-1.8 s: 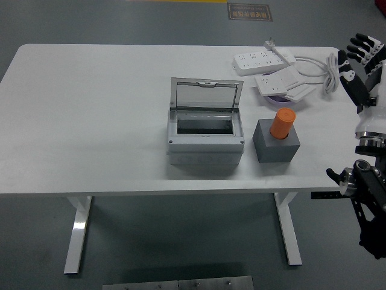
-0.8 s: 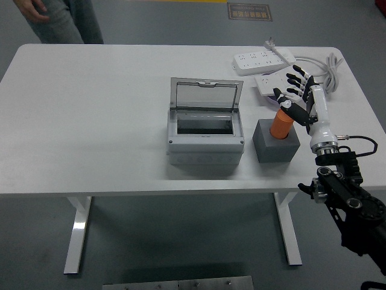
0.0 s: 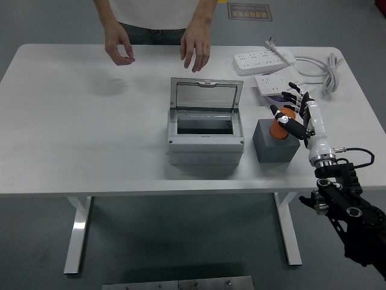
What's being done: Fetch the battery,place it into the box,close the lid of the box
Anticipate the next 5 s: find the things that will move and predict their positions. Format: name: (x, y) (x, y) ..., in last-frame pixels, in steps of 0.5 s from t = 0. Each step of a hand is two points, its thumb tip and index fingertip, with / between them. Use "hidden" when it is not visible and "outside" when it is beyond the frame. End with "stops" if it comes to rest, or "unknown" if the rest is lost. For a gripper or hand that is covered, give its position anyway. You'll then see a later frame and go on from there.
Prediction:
orange cylindrical battery: (282, 123) (282, 123) (282, 123) (283, 123) (284, 125) (283, 125) (283, 126) (286, 124) (291, 96) (263, 89) (240, 95)
black and white robot hand: (272, 106)/(289, 84) (267, 117)/(280, 97) (268, 118)/(278, 98) (271, 115)/(278, 100) (274, 115)/(276, 105) (273, 114)/(273, 108) (273, 114)/(272, 109) (276, 110)/(274, 105) (278, 83)/(276, 77) (246, 86)/(243, 78) (222, 92)/(219, 86)
human hand on the left: (132, 57)/(133, 60) (168, 89)/(164, 98) (173, 103)/(170, 105) (173, 103)/(169, 106) (176, 102)/(169, 103) (177, 101)/(170, 99) (178, 101)/(170, 96) (180, 101)/(171, 95) stops
human hand on the right: (182, 58)/(186, 67) (188, 85)/(185, 100) (186, 86)/(185, 103) (186, 86)/(185, 103) (187, 86)/(187, 103) (212, 92)/(219, 101) (228, 102)/(238, 104) (227, 106)/(236, 107) stops

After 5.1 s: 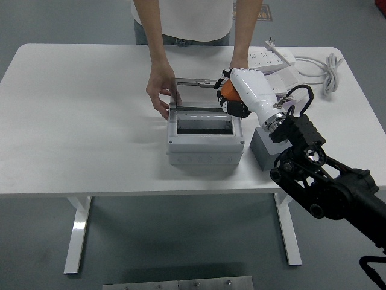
orange cylindrical battery: (236, 96) (218, 107) (214, 114) (210, 119) (207, 120) (206, 120) (207, 122) (208, 124) (210, 126) (211, 132) (206, 133)
black and white robot hand: (218, 92)/(215, 87) (200, 105)/(197, 100) (196, 113)/(194, 108) (194, 120)/(191, 113) (189, 121)/(185, 114) (188, 122)/(183, 115) (184, 125)/(183, 115) (180, 129)/(183, 114) (180, 128)/(183, 114) (188, 112)/(194, 102) (189, 105)/(197, 99)
human hand on the left: (181, 103)/(171, 94) (181, 103)/(171, 94) (181, 103)/(171, 94) (181, 103)/(171, 94) (180, 103)/(171, 94) (180, 103)/(171, 94) (180, 103)/(170, 102) stops

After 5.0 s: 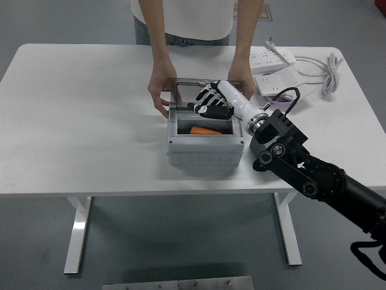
transparent hinged box lid: (206, 95) (206, 95) (206, 95) (206, 95) (206, 95) (206, 95) (206, 98) (205, 106) (205, 113) (205, 123) (205, 123)
black and white robot hand: (189, 105)/(197, 99) (211, 63)/(221, 63) (207, 57)/(215, 61) (200, 54)/(210, 55) (191, 63)/(202, 63) (185, 75)/(199, 72) (186, 83)/(200, 79) (187, 89)/(199, 92) (187, 98)/(202, 98) (201, 93)/(217, 96) (253, 56)/(259, 69)
human hand on the left: (180, 103)/(169, 105) (180, 103)/(169, 105) (180, 103)/(169, 105) (180, 103)/(169, 105) (180, 103)/(169, 105) (180, 103)/(169, 105) (180, 103)/(169, 105) (180, 102)/(170, 105) (180, 103)/(171, 105) (164, 86)/(156, 89) (85, 2)/(84, 12)
human hand on the right: (227, 106)/(236, 108) (227, 106)/(237, 108) (227, 106)/(238, 108) (227, 106)/(238, 108) (227, 106)/(238, 108) (227, 106)/(238, 108) (227, 106)/(238, 108) (227, 105)/(238, 108) (227, 104)/(238, 108) (216, 94)/(225, 98) (160, 45)/(163, 51)

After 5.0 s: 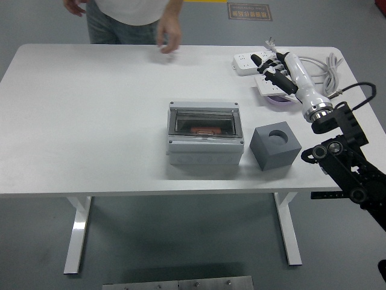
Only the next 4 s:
black and white robot hand: (253, 56)/(259, 69) (340, 44)/(305, 59) (329, 59)/(326, 52) (300, 65)/(310, 42) (306, 60)/(317, 39) (309, 56)/(320, 36) (317, 56)/(327, 39) (329, 54)/(340, 39) (337, 52)/(349, 39)

